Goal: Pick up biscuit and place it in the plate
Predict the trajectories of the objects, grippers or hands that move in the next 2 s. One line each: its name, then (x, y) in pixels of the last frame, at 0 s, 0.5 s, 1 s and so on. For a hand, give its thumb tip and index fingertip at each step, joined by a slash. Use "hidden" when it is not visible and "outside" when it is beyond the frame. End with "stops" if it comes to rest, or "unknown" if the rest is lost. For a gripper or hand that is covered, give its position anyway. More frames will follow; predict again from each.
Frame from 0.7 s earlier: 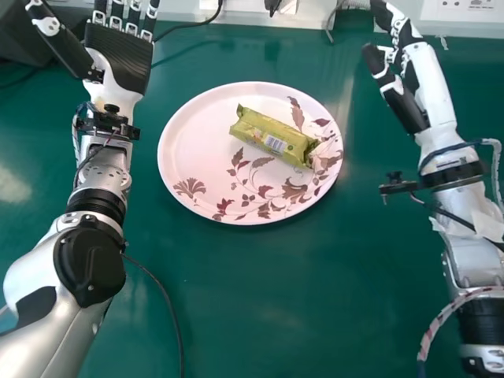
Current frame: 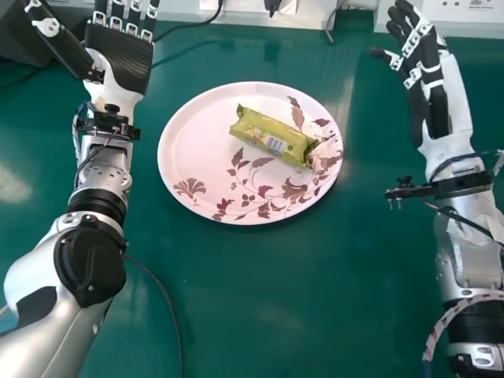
right robot hand: (428, 35)/(399, 2) (467, 29)/(424, 1) (494, 32)/(450, 0) (502, 46)/(471, 0) (502, 52)/(484, 0)

